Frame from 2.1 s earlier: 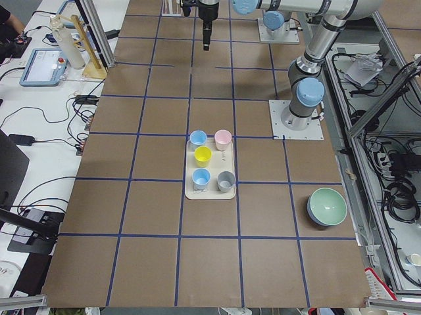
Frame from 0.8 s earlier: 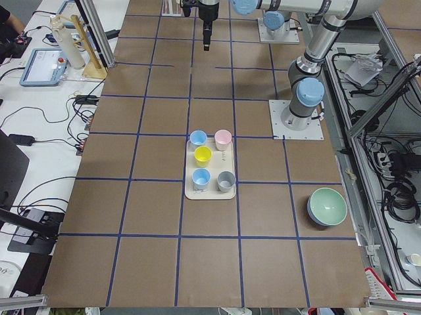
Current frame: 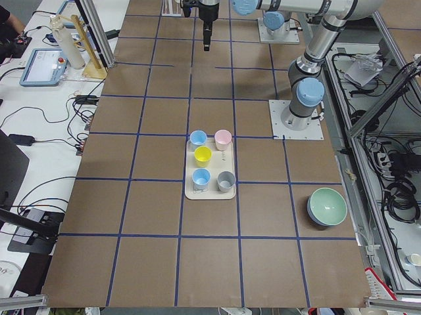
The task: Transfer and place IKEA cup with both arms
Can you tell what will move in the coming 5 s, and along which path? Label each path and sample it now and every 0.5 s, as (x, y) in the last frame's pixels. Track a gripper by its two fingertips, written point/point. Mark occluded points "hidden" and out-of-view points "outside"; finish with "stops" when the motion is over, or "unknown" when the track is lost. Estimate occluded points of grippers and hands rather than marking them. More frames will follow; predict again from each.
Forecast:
robot's left gripper: (207, 51)/(207, 39) (207, 51)/(207, 39) (207, 51)/(207, 39) (206, 51)/(207, 38) (206, 51)/(206, 39) (206, 49)/(208, 35) (202, 41)/(204, 21) (199, 16)/outside outside outside outside
robot's right gripper: outside outside outside outside outside (194, 1)/outside outside outside outside stops

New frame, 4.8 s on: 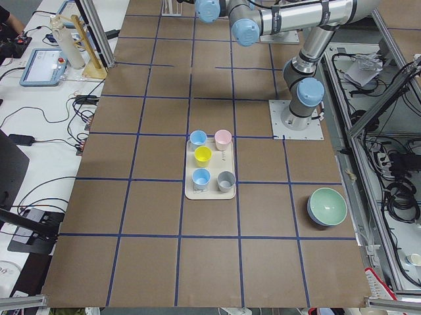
cream plastic cup: hidden hidden hidden hidden hidden hidden hidden (203, 35) (210, 79) (216, 113) (221, 134)
robot's left gripper: outside outside outside outside outside outside outside (197, 28)/(197, 27) (206, 75)/(206, 74) (225, 117)/(225, 116) (229, 141)/(229, 140)

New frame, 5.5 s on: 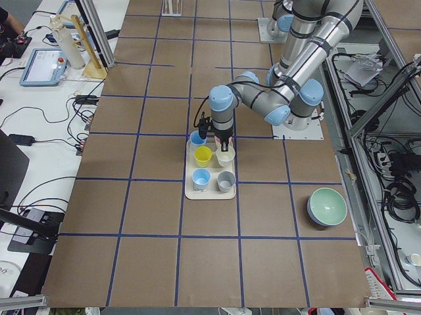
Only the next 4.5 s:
robot's left gripper: (226, 151)/(226, 150) (225, 154)/(225, 153) (225, 155)/(225, 141) (226, 128)/(227, 110) (217, 84)/(217, 68) (212, 64)/(212, 49) (211, 61)/(212, 47) (209, 55)/(209, 41) (206, 51)/(206, 37) (205, 50)/(205, 37)

